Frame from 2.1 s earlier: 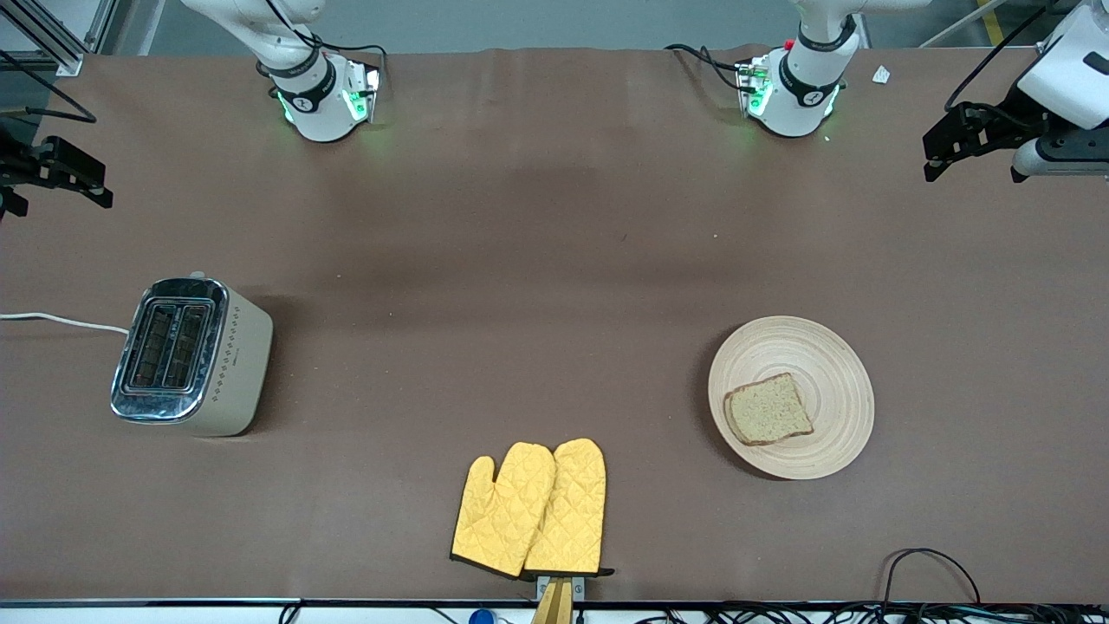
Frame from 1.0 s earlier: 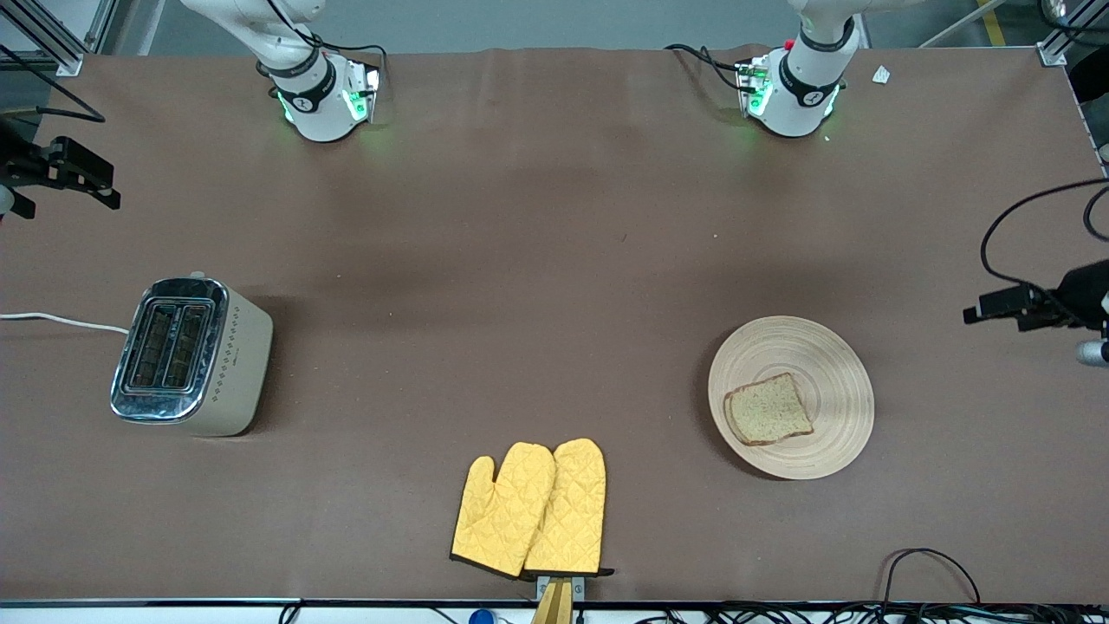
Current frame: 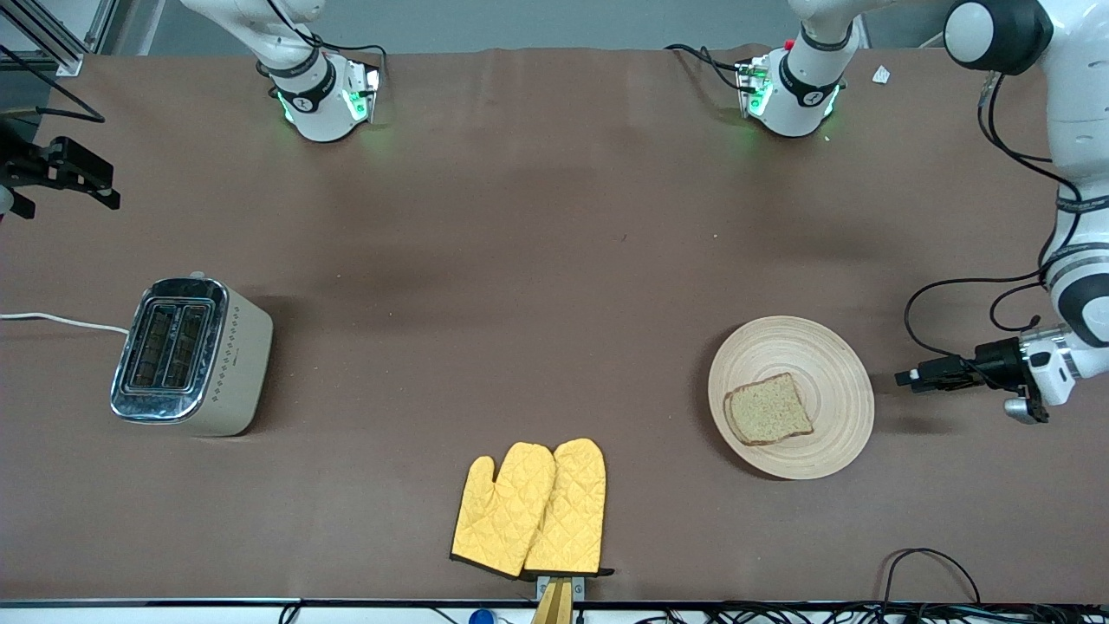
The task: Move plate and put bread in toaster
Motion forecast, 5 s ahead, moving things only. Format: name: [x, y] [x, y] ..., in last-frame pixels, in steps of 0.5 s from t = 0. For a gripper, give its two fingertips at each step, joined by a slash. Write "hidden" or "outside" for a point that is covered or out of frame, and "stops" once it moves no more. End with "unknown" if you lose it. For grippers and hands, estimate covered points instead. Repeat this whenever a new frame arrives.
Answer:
round wooden plate: [792, 397] [792, 397] [790, 397] [772, 394] [692, 371] [564, 340] [493, 325] stops
slice of bread: [768, 409] [768, 409] [765, 409] [745, 405] [662, 378] [536, 346] [468, 333] stops
robot's left gripper: [897, 382]/[911, 388] [855, 391]/[863, 396] [843, 393]/[846, 395] [835, 398]/[836, 399] [759, 388]/[760, 390] [615, 358]/[616, 360] [539, 331]/[541, 333] [536, 336]/[545, 341] [625, 398]/[647, 396] [751, 398]/[786, 395] [859, 342]/[915, 347]
robot's right gripper: [37, 212]/[115, 203] [38, 212]/[116, 204] [35, 212]/[115, 204] [51, 214]/[126, 203] [132, 256]/[194, 245] [222, 317]/[274, 312] [289, 329]/[336, 329] [343, 322]/[389, 320] [379, 312]/[424, 308] [414, 312]/[457, 311] [419, 315]/[451, 315]

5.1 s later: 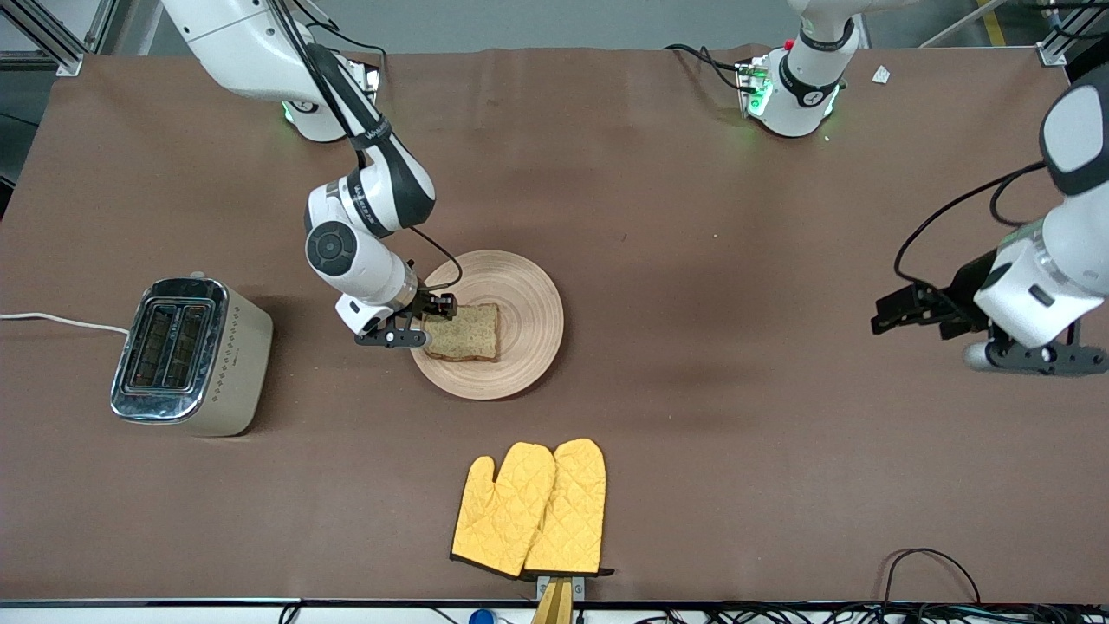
robot's left gripper: [875, 329]/[937, 333] [901, 238]/[978, 245] [905, 175]/[981, 175] [932, 180]/[1007, 178] [929, 203]/[1005, 201] [925, 207]/[1001, 206] [920, 211]/[995, 211] [923, 211]/[998, 210] [925, 211]/[1000, 210] [927, 209]/[1004, 209] [913, 216]/[989, 217]
robot's right gripper: [420, 315]/[450, 315] [414, 319]/[442, 319] [415, 321]/[436, 320] stops

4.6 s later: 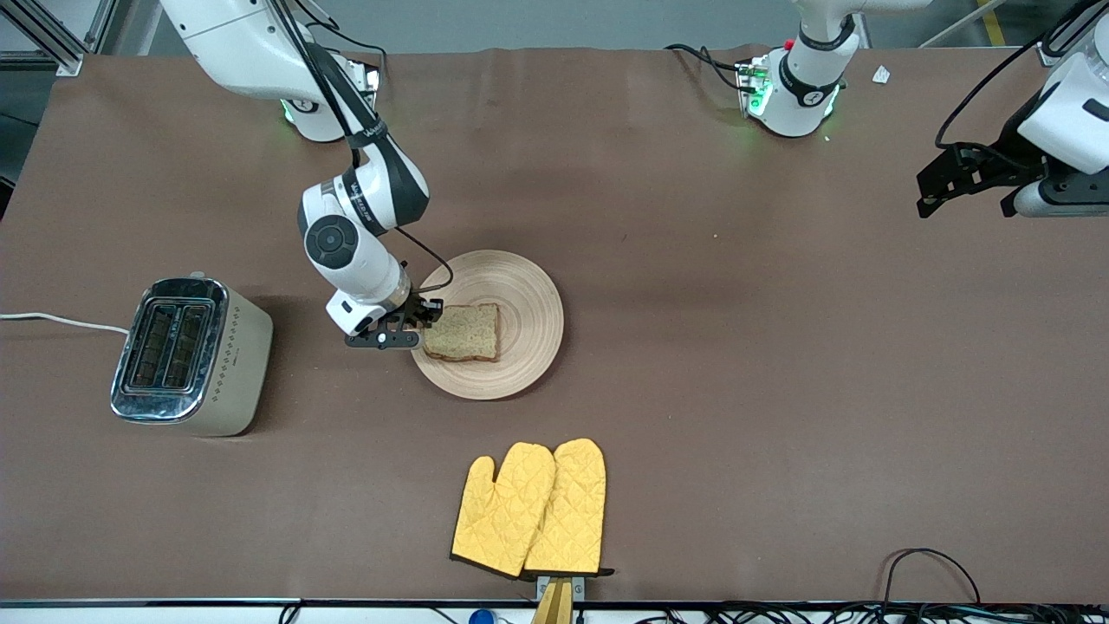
slice of bread: [461, 333] [461, 333] [461, 333] [461, 333] [461, 333] [457, 330] [451, 327] [445, 323] [393, 315] [294, 312] [195, 308]
robot's right gripper: [414, 324]/[429, 323] [415, 324]/[427, 323] [416, 324]/[428, 324] [416, 326]/[428, 326] [418, 326]/[429, 326] [424, 326]/[426, 326] [421, 317]/[422, 317] [412, 310]/[413, 310] [363, 302]/[364, 302] [255, 291]/[256, 291] [115, 288]/[116, 288]

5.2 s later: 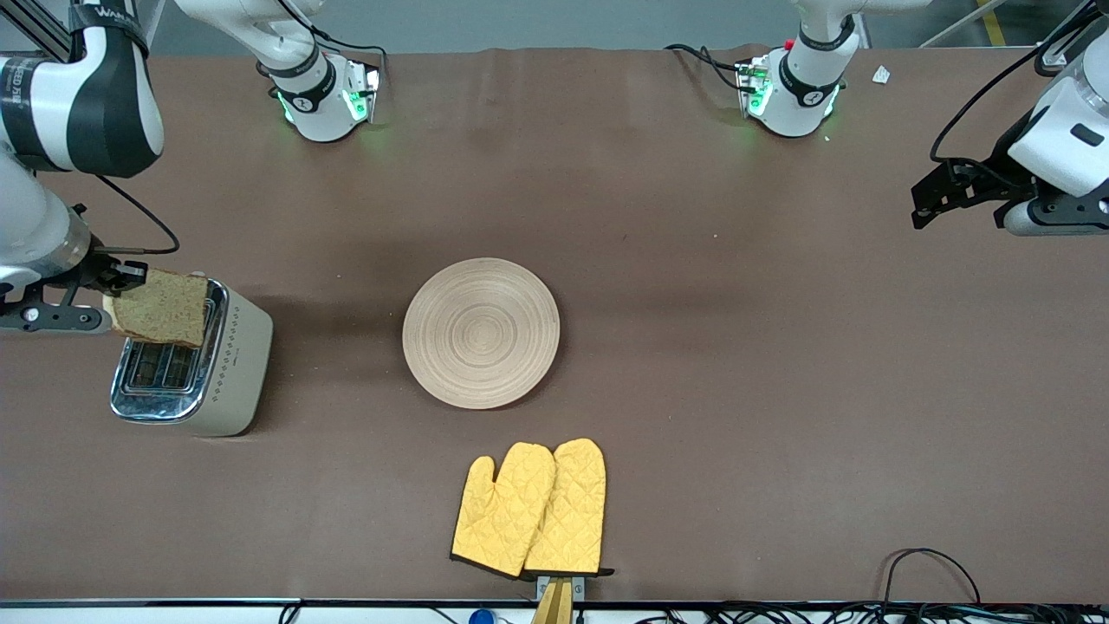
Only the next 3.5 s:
slice of bread: [158, 307] [139, 336] [149, 343] [159, 350] [167, 354] stops
robot's right gripper: [112, 290]/[113, 290] [87, 316]/[88, 316] [88, 326]/[90, 326] [103, 334]/[105, 334] [153, 340]/[167, 340] [148, 338]/[204, 342] [102, 276]/[168, 280] [78, 247]/[147, 245]

